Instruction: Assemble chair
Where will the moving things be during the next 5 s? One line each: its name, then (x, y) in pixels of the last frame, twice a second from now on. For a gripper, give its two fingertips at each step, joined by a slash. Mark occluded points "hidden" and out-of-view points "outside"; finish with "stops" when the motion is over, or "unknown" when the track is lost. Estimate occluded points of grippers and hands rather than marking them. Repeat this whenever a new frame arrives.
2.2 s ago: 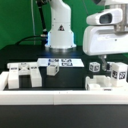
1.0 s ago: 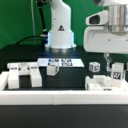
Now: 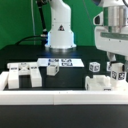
gripper: (116, 68)/(124, 70) (111, 67)/outside (108, 69)/outside (109, 70)/outside (110, 70)/(127, 68) (114, 70)/(124, 69) (114, 69)/(124, 70) (116, 69)/(124, 71) (111, 68)/outside (107, 69)/outside (108, 70)/outside

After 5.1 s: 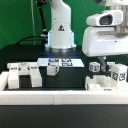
white chair leg: (119, 77) (119, 77) (119, 77) (119, 77) (119, 77) (119, 77) (119, 77) (119, 77) (117, 77) (117, 77) (112, 77)
white chair seat: (105, 86) (105, 86) (105, 86) (105, 86) (105, 86) (105, 86) (105, 86) (105, 86) (104, 86) (103, 86) (99, 85)
gripper: (108, 71)/outside (112, 70)/(123, 69) (114, 70)/(124, 70) (115, 69)/(125, 71) (116, 69)/(125, 71) (108, 69)/outside (106, 71)/outside (106, 72)/(126, 70) (112, 72)/(120, 70) (111, 71)/(121, 71) (108, 71)/(119, 72)

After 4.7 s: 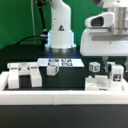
white chair leg: (116, 77) (108, 77) (106, 78) stops
white chair seat: (103, 85) (97, 85) (95, 85) stops
gripper: (111, 71)/(122, 71) (105, 70)/(115, 72) (99, 68)/(118, 71) (93, 60)/(116, 62) (93, 60)/(116, 63) (66, 54)/(87, 55) (61, 57)/(82, 58) (49, 59)/(67, 60) (45, 60)/(63, 61) (44, 59)/(62, 60) (44, 60)/(62, 60)

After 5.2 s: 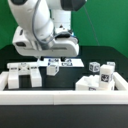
white chair leg: (53, 69) (53, 69) (53, 69) (53, 69) (53, 69) (55, 66) (58, 61) (62, 55) (65, 49) (69, 47) (72, 49)
gripper: (43, 60)/(61, 60) (43, 61)/(60, 62) (43, 64)/(60, 65) (44, 66)/(61, 67) (44, 67)/(61, 68) (46, 68)/(58, 69) (48, 68)/(56, 69) (57, 55)/(65, 55) (59, 49)/(68, 49) (65, 44)/(74, 44) (67, 45)/(76, 45)

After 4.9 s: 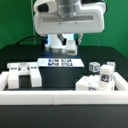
white chair leg: (106, 78) (106, 78) (106, 78) (106, 78) (106, 78) (106, 78) (106, 78) (106, 77) (106, 77) (105, 77) (103, 76)
white chair seat: (95, 85) (95, 85) (95, 85) (95, 85) (95, 85) (95, 85) (95, 85) (95, 85) (95, 85) (93, 85) (91, 84)
white chair leg: (72, 48) (73, 52) (74, 55) (80, 57) (81, 60) (83, 63) (84, 66) (84, 68) (84, 70) (83, 72) (81, 72)
gripper: (67, 45)/(76, 45) (69, 46)/(79, 46) (69, 48)/(79, 48) (74, 49)/(85, 49) (77, 52)/(87, 52) (77, 54)/(88, 55) (79, 58)/(89, 58) (79, 60)/(90, 60) (80, 62)/(90, 63) (78, 64)/(88, 64) (76, 65)/(86, 65)

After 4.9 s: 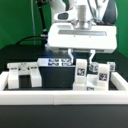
white chair leg: (103, 76) (103, 76) (103, 76) (103, 76) (103, 76) (103, 76) (103, 76) (104, 76) (105, 76) (107, 77) (110, 78)
white chair seat: (91, 84) (91, 84) (91, 84) (91, 84) (91, 84) (91, 84) (91, 84) (92, 84) (92, 84) (94, 85) (98, 85)
white chair leg: (81, 72) (80, 72) (80, 72) (80, 72) (80, 72) (80, 72) (80, 72) (80, 72) (81, 72) (82, 72) (86, 73)
gripper: (76, 65)/(86, 65) (73, 65)/(89, 66) (69, 60)/(92, 61) (66, 55)/(89, 55) (69, 60)/(92, 59) (69, 62)/(92, 61) (66, 66)/(89, 65) (73, 65)/(83, 65) (74, 65)/(83, 66) (77, 65)/(84, 67) (83, 65)/(86, 67)

